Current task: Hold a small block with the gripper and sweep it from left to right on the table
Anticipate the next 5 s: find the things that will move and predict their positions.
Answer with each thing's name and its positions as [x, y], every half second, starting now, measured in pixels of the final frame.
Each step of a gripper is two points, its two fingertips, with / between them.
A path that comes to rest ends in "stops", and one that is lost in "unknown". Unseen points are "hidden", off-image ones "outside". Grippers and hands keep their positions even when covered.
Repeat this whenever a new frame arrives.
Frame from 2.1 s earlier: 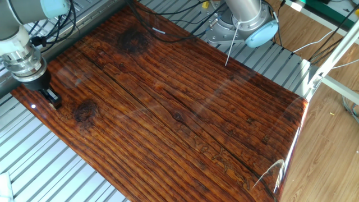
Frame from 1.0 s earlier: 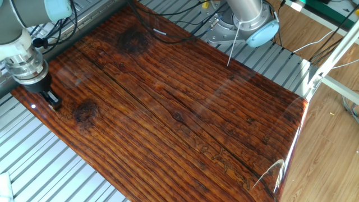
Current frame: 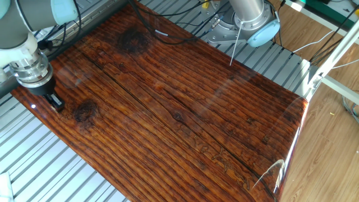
small wooden block: [56, 107] [58, 110] [59, 110] [59, 111] stops

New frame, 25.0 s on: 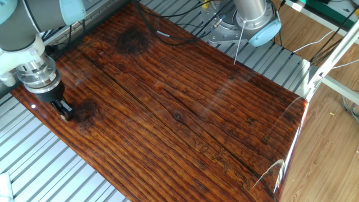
gripper: [68, 118]/[68, 117] [69, 119]/[69, 119] [69, 120]/[69, 120] [69, 119]/[69, 119] [68, 121]/[68, 121] [62, 122]/[62, 122] [62, 121]/[62, 121] [63, 122]/[63, 121] [64, 122]/[64, 122] stops

